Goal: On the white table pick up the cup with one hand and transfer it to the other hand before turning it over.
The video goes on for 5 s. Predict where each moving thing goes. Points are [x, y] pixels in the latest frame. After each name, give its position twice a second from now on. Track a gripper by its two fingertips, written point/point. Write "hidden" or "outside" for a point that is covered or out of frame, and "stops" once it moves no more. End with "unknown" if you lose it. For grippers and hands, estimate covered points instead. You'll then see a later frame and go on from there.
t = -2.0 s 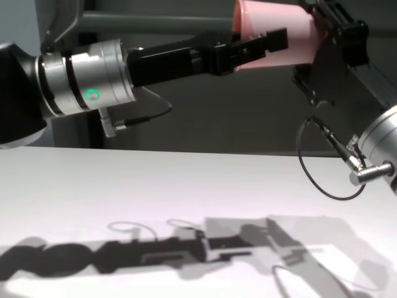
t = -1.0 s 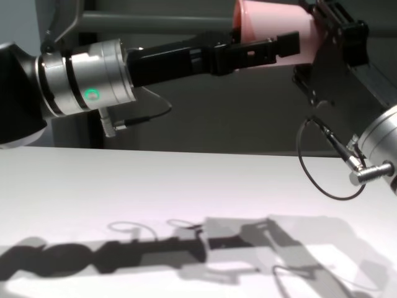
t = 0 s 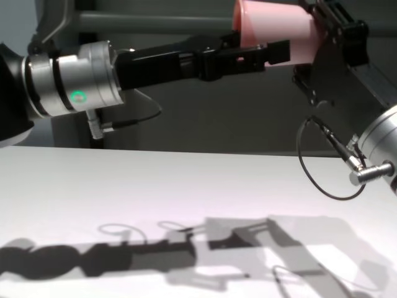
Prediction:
pink cup: [279, 34] [279, 34] [279, 35] [279, 35] [279, 35] [279, 35] [279, 35] [279, 35] [279, 35] [280, 43] [310, 48]
robot's left gripper: [267, 37]/[287, 47] [220, 54]/[237, 65] [165, 63]/[188, 72] [137, 75]/[168, 86] [130, 109]/[165, 122] [123, 139]/[159, 152] [122, 150]/[158, 165] stops
robot's right gripper: [306, 1]/[293, 48] [306, 1]/[293, 48] [306, 1]/[293, 48] [306, 1]/[293, 48] [306, 1]/[293, 48] [306, 1]/[293, 48] [306, 1]/[293, 48] [306, 1]/[293, 48] [306, 2]/[293, 49] [308, 9]/[297, 55] [334, 11]/[328, 57]

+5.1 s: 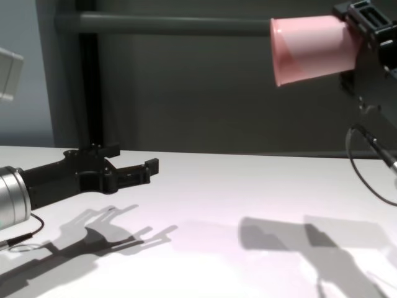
pink cup: [316, 48] [375, 35] [374, 33] [315, 60] [301, 81] [286, 102] [279, 139] [270, 168] [261, 182] [256, 194] [256, 204]
robot's right gripper: [344, 9]/[339, 56] outside outside [335, 3]/[358, 38] [297, 24]/[325, 52] [280, 56]/[313, 77] [265, 100]/[301, 111] [251, 136]/[288, 138] [240, 155]/[276, 153] [236, 166]/[271, 164] [235, 176]/[270, 174]

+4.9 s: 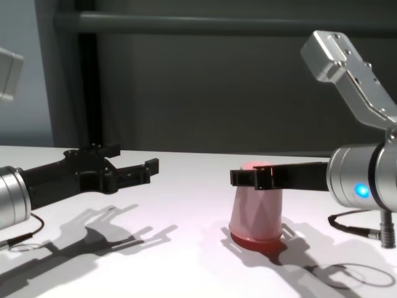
robot's right gripper: [235, 175]/[270, 173] [235, 180]/[270, 178] [234, 180]/[271, 178] [230, 179]/[275, 177] [228, 179]/[277, 176] [230, 164]/[278, 161] [241, 128]/[290, 125] [289, 109]/[339, 107] [339, 133]/[391, 132] [357, 163]/outside [364, 177]/outside

